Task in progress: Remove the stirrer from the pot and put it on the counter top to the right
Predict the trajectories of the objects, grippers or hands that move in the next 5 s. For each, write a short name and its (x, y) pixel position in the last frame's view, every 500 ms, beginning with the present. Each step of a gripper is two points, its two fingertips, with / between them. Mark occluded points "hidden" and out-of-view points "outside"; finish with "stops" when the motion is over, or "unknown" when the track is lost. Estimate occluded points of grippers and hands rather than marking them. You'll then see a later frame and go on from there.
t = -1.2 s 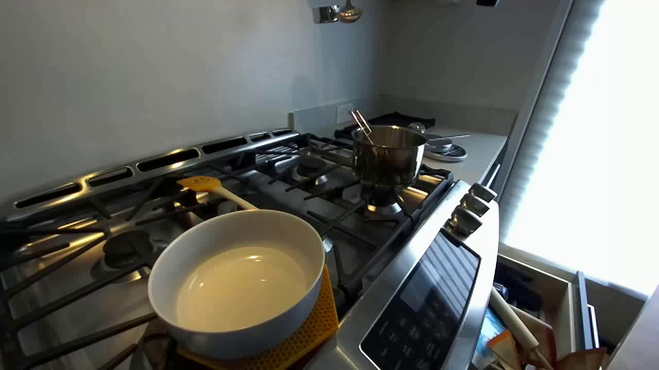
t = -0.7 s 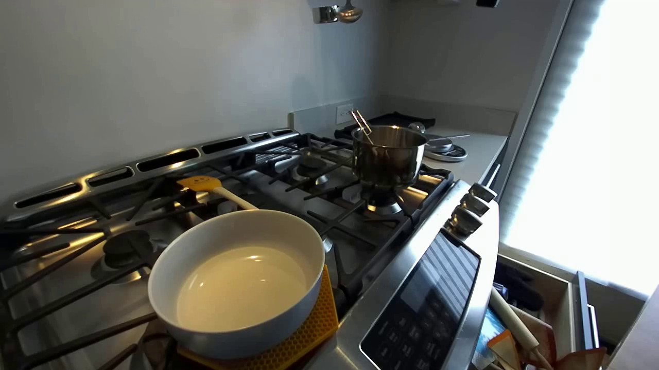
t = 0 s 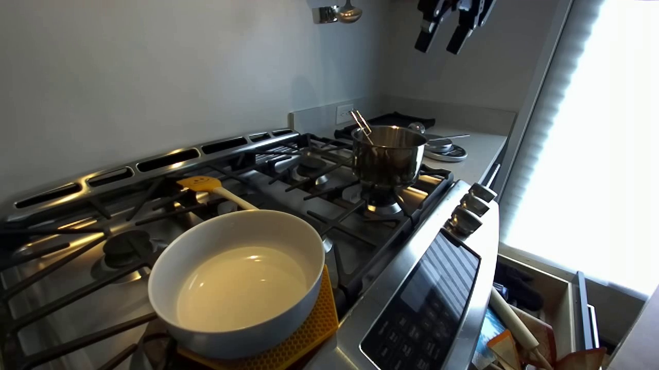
metal wire stirrer: (377, 146) (377, 146) (377, 146) (377, 146) (377, 146) (376, 146) (373, 146) (372, 146) (375, 146) (376, 144) (381, 119)
gripper: (450, 54)/(422, 54) (458, 116)/(435, 113) (446, 129)/(423, 128) (432, 125)/(409, 124) (411, 121)/(390, 122) (392, 142)/(382, 143) (379, 150)/(371, 151) (386, 140)/(374, 142) (386, 144)/(376, 145) (381, 153)/(380, 153) (375, 144)/(374, 144)

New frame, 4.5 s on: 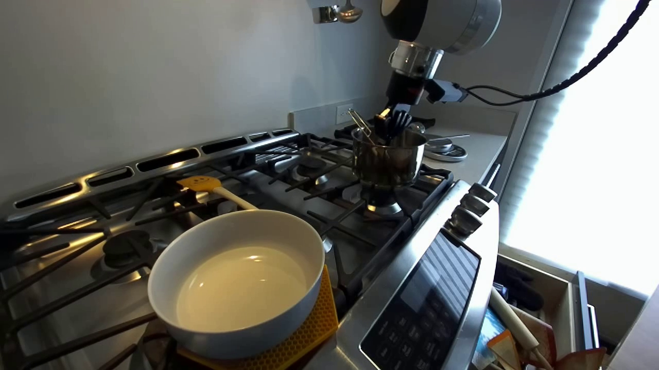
metal wire stirrer: (376, 144) (382, 117) (387, 90) (425, 99) (467, 113) (493, 127) (478, 132) (440, 141) (423, 150) stops
gripper: (381, 153)/(380, 154) (375, 142)/(374, 142) (385, 98)/(385, 98) (422, 89)/(422, 90) (469, 119)/(468, 120) (495, 130)/(495, 130) (481, 135)/(481, 136) (444, 145)/(444, 145) (425, 146)/(422, 150) (431, 116)/(418, 127) (460, 83)/(436, 96)

